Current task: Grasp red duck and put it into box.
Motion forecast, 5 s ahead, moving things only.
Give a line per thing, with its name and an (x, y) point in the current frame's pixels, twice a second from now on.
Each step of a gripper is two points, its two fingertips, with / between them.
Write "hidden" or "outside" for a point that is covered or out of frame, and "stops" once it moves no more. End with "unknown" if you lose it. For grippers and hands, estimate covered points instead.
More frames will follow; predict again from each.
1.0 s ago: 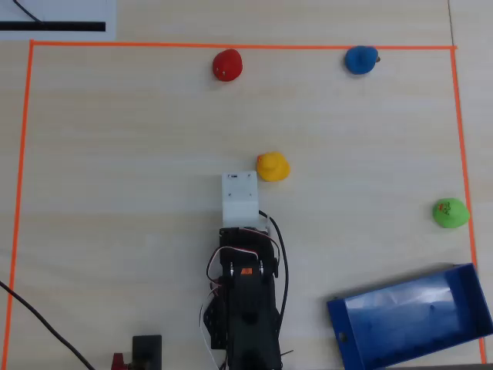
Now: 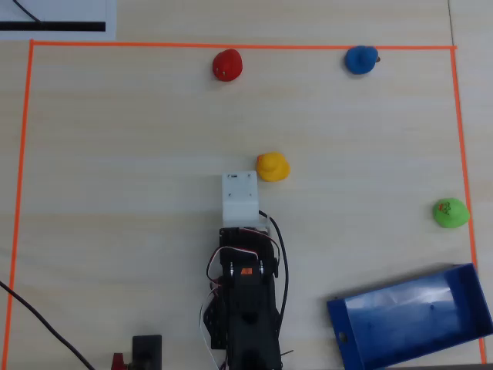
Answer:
gripper: (242, 231)/(242, 231) (242, 231)/(242, 231) (242, 231)/(242, 231) (242, 231)/(242, 231) (242, 231)/(242, 231) (239, 231)/(226, 231) (232, 170)/(224, 170) (223, 97)/(204, 97) (235, 61)/(208, 57) (234, 62)/(202, 57) (235, 60)/(223, 58)

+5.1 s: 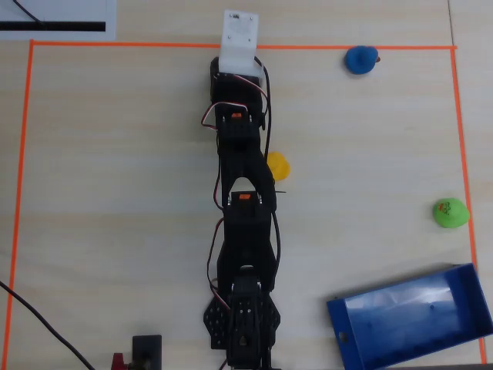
red rubber duck: hidden hidden hidden hidden hidden hidden (395, 307) (372, 324) (377, 309) stops
gripper: (235, 60)/(224, 58) (235, 64)/(229, 63) (283, 52)/(277, 48) (430, 157)/(427, 150) (454, 298)/(454, 291) (434, 317)/(434, 310) (438, 317)/(439, 288) (424, 196)/(424, 196) (251, 204)/(251, 204) (238, 228)/(238, 228) (239, 229)/(239, 229)

